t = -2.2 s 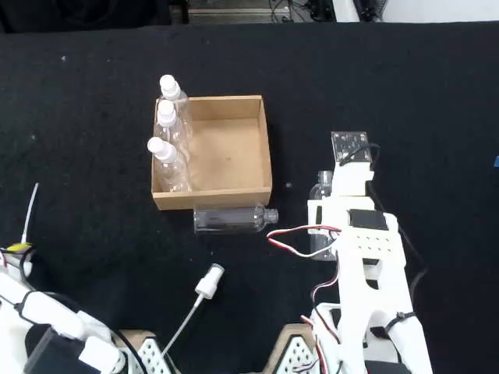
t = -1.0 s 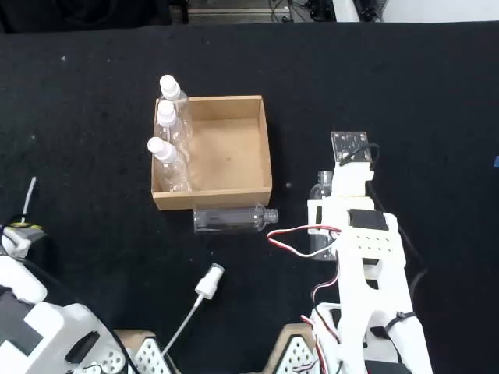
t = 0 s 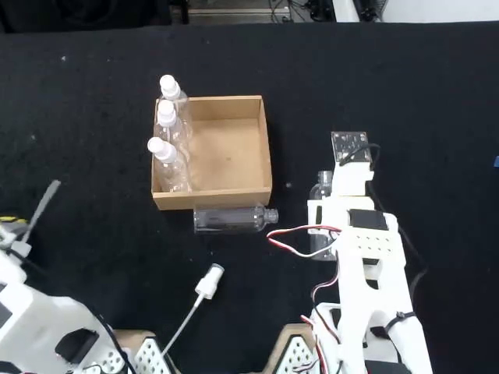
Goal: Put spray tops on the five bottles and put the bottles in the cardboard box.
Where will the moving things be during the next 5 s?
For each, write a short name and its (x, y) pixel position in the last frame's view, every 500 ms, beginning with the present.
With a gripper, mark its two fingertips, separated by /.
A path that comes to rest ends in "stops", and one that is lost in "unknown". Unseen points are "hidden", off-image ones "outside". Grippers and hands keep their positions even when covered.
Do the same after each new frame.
white spray top: (23, 241) (28, 242) (32, 244) (36, 246) (36, 246) (35, 260) (34, 261) (34, 256) (23, 235) (4, 134) (36, 86)
clear plastic bottle: (324, 217) (324, 217) (324, 217) (324, 217) (324, 217) (324, 217) (324, 218) (324, 221) (324, 221) (324, 202) (296, 165)
left gripper: (6, 249)/(25, 260) (9, 249)/(25, 261) (11, 249)/(26, 262) (13, 249)/(26, 263) (13, 249)/(26, 263) (11, 259)/(23, 251) (15, 249)/(38, 236) (19, 246)/(47, 237) (9, 230)/(37, 219) (0, 132)/(8, 131) (18, 78)/(52, 65)
right gripper: (313, 217)/(338, 216) (313, 217)/(338, 216) (313, 217)/(338, 216) (313, 217)/(338, 216) (313, 217)/(338, 216) (313, 217)/(338, 216) (313, 217)/(338, 216) (312, 220)/(338, 219) (312, 220)/(338, 219) (310, 199)/(338, 198) (273, 164)/(311, 156)

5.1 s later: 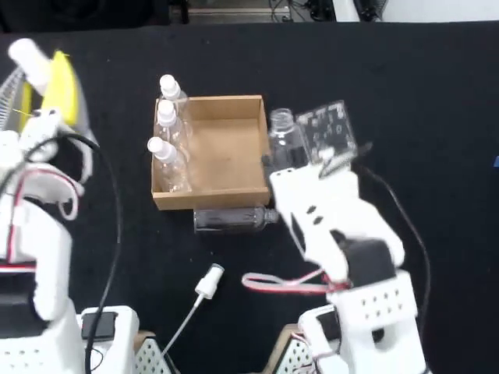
white spray top: (43, 76) (107, 99) (192, 118) (169, 118) (166, 124) (201, 129) (214, 134) (231, 140) (268, 137) (352, 111) (430, 101)
clear plastic bottle: (290, 157) (243, 187) (240, 188) (239, 188) (239, 189) (240, 187) (242, 185) (250, 182) (273, 173) (342, 153) (414, 139)
left gripper: (22, 67)/(61, 52) (83, 93)/(129, 80) (165, 106)/(217, 104) (143, 108)/(194, 104) (140, 117)/(193, 114) (177, 117)/(227, 117) (193, 117)/(238, 121) (167, 112)/(217, 117) (110, 112)/(165, 112) (35, 158)/(74, 136) (53, 180)/(89, 160)
right gripper: (265, 157)/(306, 148) (218, 188)/(251, 165) (214, 190)/(248, 166) (214, 192)/(247, 168) (214, 192)/(246, 169) (213, 191)/(246, 163) (214, 189)/(248, 157) (223, 179)/(261, 152) (248, 160)/(291, 145) (318, 132)/(371, 127) (393, 117)/(441, 128)

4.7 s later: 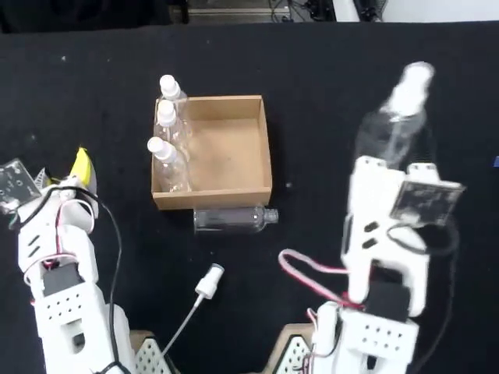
white spray top: (406, 103) (446, 100) (456, 135) (451, 151) (443, 163) (443, 164) (447, 169) (452, 174) stops
clear plastic bottle: (389, 145) (430, 135) (441, 164) (436, 177) (430, 185) (430, 187) (433, 189) (437, 191) stops
left gripper: (45, 168)/(82, 147) (58, 189)/(94, 168) (60, 194)/(96, 174) (60, 194)/(96, 174) (69, 192)/(104, 172) stops
right gripper: (366, 118)/(424, 125) (411, 115)/(452, 131) (425, 140)/(465, 157) (421, 157)/(458, 173) (417, 164)/(453, 182) (417, 164)/(453, 184) (416, 166)/(459, 190) (415, 167)/(466, 195) (420, 165)/(476, 194) (429, 162)/(489, 191) (434, 161)/(493, 190)

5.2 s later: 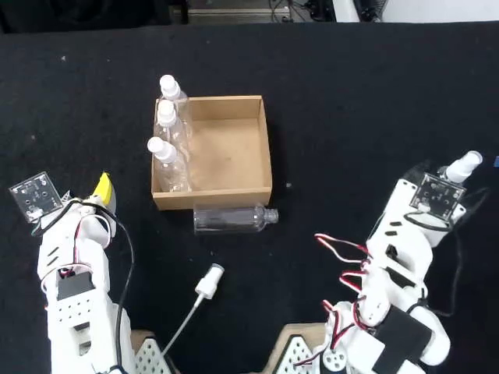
white spray top: (455, 175) (455, 175) (455, 175) (450, 171) (444, 164) (422, 141) (374, 117) (308, 93) (258, 83) (237, 93) (235, 106)
clear plastic bottle: (438, 192) (438, 192) (438, 192) (436, 190) (431, 185) (409, 162) (364, 140) (303, 117) (257, 106) (238, 114) (236, 126)
right gripper: (430, 161)/(489, 189) (423, 165)/(476, 192) (425, 163)/(478, 188) (425, 162)/(471, 184) (423, 161)/(457, 179) (400, 136)/(438, 153) (352, 116)/(390, 127) (287, 101)/(322, 100) (237, 92)/(272, 83) (215, 97)/(251, 83) (216, 111)/(247, 97)

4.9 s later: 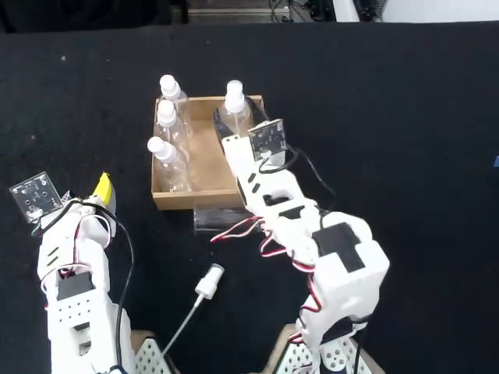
right gripper: (216, 110)/(247, 96) (216, 115)/(245, 102) (219, 115)/(250, 101) (222, 114)/(257, 100) (223, 113)/(259, 100) (223, 113)/(259, 100) (223, 113)/(259, 100) (223, 113)/(264, 98) (222, 118)/(268, 101) (220, 125)/(265, 107) (224, 125)/(272, 106)

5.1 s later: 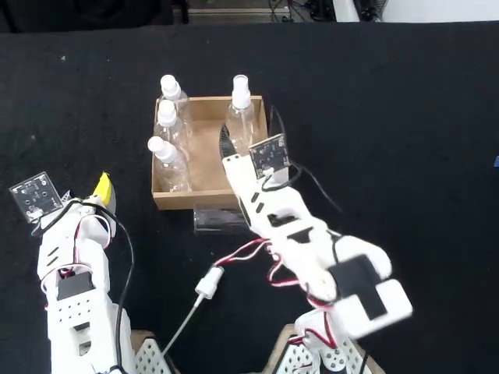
clear plastic bottle: (234, 218) (234, 218) (234, 218) (234, 218) (234, 218) (234, 218) (234, 218) (246, 221) (252, 222) (261, 234) (286, 241)
white spray top: (197, 302) (197, 302) (197, 302) (197, 302) (197, 302) (197, 302) (197, 302) (197, 302) (197, 302) (197, 302) (199, 316)
left gripper: (70, 190)/(105, 172) (70, 190)/(105, 172) (71, 192)/(106, 175) (62, 196)/(96, 176) (53, 200)/(87, 178) (43, 204)/(76, 181) stops
right gripper: (225, 125)/(273, 106) (251, 133)/(296, 121) (264, 152)/(307, 140) (242, 194)/(272, 170) (221, 236)/(238, 200) (219, 245)/(227, 209) (225, 245)/(228, 208) (235, 247)/(234, 208) (242, 240)/(242, 208) (252, 249)/(253, 220) (279, 255)/(286, 227)

